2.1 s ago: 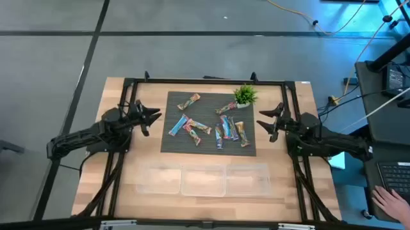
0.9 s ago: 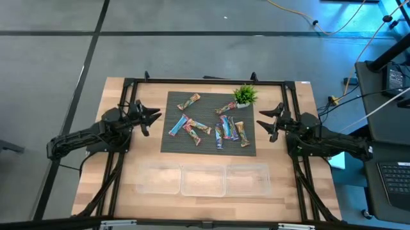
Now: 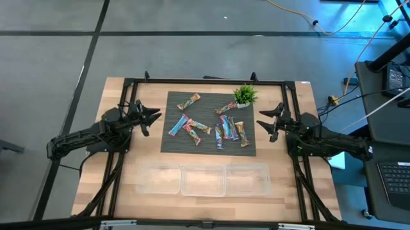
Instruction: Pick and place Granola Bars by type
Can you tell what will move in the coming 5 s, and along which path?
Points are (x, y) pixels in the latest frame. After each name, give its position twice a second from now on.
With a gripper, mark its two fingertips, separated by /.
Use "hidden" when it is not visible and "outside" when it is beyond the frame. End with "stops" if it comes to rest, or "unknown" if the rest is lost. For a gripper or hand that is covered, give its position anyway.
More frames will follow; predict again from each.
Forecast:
tan and green granola bar: (242, 134) (242, 134) (242, 134) (242, 134) (242, 134) (242, 134) (242, 134) (243, 134) (234, 135) (226, 136) (230, 157)
robot's right gripper: (257, 121)/(259, 112) (257, 121)/(259, 112) (257, 121)/(259, 112) (257, 120)/(259, 112) (259, 113)/(262, 105) (241, 125)/(247, 120) (240, 138)/(247, 134) (243, 139)/(247, 136) (243, 138)/(245, 137) (233, 140)/(234, 139) (239, 172)/(240, 170)

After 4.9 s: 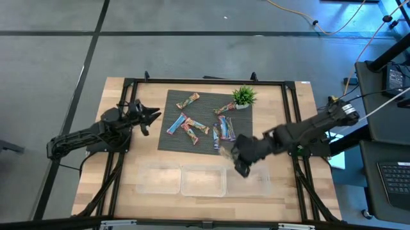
tan and green granola bar: (230, 157) hidden hidden hidden hidden hidden (241, 186) stops
robot's left gripper: (160, 110)/(161, 113) (164, 117)/(164, 121) (164, 116)/(165, 120) (164, 116)/(165, 120) (164, 115)/(165, 122) (165, 110)/(168, 117) (170, 111)/(174, 116) (172, 116)/(177, 122) (174, 124)/(179, 129) (174, 125)/(180, 129) (174, 124)/(176, 126)
robot's right gripper: (235, 164)/(236, 162) (246, 185)/(247, 183) (244, 185)/(246, 183) (245, 187)/(247, 185) (244, 189)/(247, 184) (238, 150)/(241, 145) (215, 133)/(217, 129) (226, 123)/(228, 119) (231, 128)/(233, 124) (232, 129)/(234, 124) (235, 130)/(236, 125)

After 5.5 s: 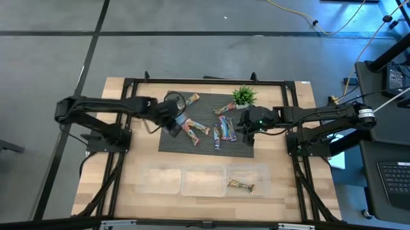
light blue granola bar: (176, 124) (168, 147) (161, 170) (156, 181) stops
robot's left gripper: (176, 126)/(176, 126) (163, 168)/(163, 168) (157, 180)/(158, 181) (155, 182)/(155, 182) (153, 181)/(156, 185) (162, 166)/(165, 169) (167, 128)/(170, 131) (159, 114)/(161, 119) (157, 105)/(159, 110) (159, 109)/(160, 114) (159, 109)/(161, 114)
robot's right gripper: (236, 130)/(237, 126) (235, 130)/(236, 125) (233, 129)/(234, 124) (233, 129)/(234, 124) (232, 129)/(234, 124) (230, 128)/(231, 123) (225, 118)/(228, 112) (215, 110)/(219, 101) (210, 127)/(218, 121) (210, 137)/(218, 133) (212, 138)/(220, 134)

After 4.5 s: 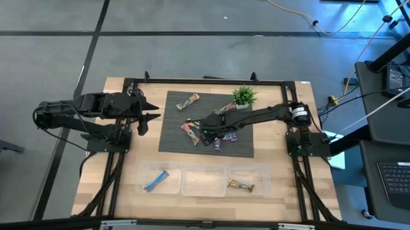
dark blue granola bar: (217, 136) (217, 136) hidden hidden hidden (201, 177) stops
robot's left gripper: (159, 109)/(160, 114) (159, 109)/(161, 114) (159, 109)/(161, 114) (159, 110)/(161, 115) (159, 110)/(161, 115) (159, 110)/(161, 115) (160, 111)/(161, 116) (165, 115)/(166, 120) (177, 121)/(177, 126) (189, 129)/(188, 134) (190, 129)/(188, 134)
robot's right gripper: (210, 137)/(218, 133) (212, 138)/(220, 134) (216, 137)/(219, 136) (212, 135)/(214, 134) (193, 157)/(193, 154) (200, 182)/(200, 179) (204, 180)/(204, 178) (204, 181)/(204, 178) (201, 179)/(202, 174) (216, 153)/(218, 147) (213, 138)/(216, 133)

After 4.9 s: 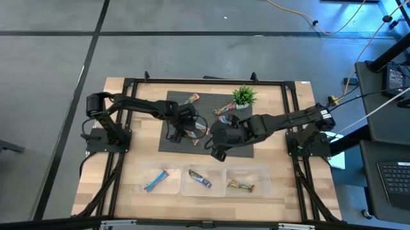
tan and red granola bar: (190, 134) (191, 134) (191, 134) (191, 134) (186, 135) (177, 137) (168, 160) (165, 175) (166, 181) stops
robot's left gripper: (189, 130)/(188, 134) (193, 129)/(191, 134) (192, 130)/(190, 134) (191, 130)/(190, 132) (187, 126)/(187, 127) (173, 133)/(174, 134) (162, 164)/(162, 165) (164, 170)/(164, 171) (158, 177)/(159, 178) (155, 175)/(158, 180) (166, 153)/(167, 158)
robot's right gripper: (214, 140)/(216, 135) (214, 134)/(217, 129) (214, 134)/(217, 129) (214, 134)/(217, 129) (215, 134)/(217, 129) (215, 134)/(219, 129) (217, 138)/(220, 133) (218, 146)/(221, 141) (218, 149)/(221, 143) (221, 148)/(224, 142) (227, 129)/(231, 125)

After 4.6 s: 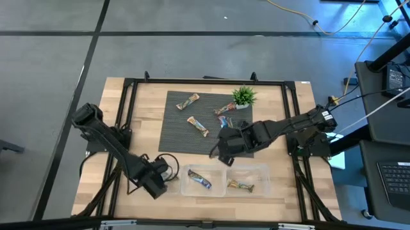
dark blue granola bar: (231, 129) (231, 129) (231, 129) (231, 129) (231, 129) (231, 129) (226, 127) (216, 125) (203, 143) (203, 173) (205, 174)
robot's left gripper: (155, 174)/(158, 179) (166, 149)/(168, 154) (169, 121)/(170, 127) (177, 118)/(177, 123) (182, 119)/(182, 123) stops
robot's right gripper: (224, 144)/(228, 139) (226, 127)/(230, 122) (217, 115)/(223, 110) (227, 123)/(236, 118) (228, 129)/(235, 126) (229, 130)/(234, 128) (231, 131)/(232, 130) (229, 127)/(229, 127) (207, 146)/(207, 145) (207, 177)/(207, 176) (207, 179)/(207, 178)

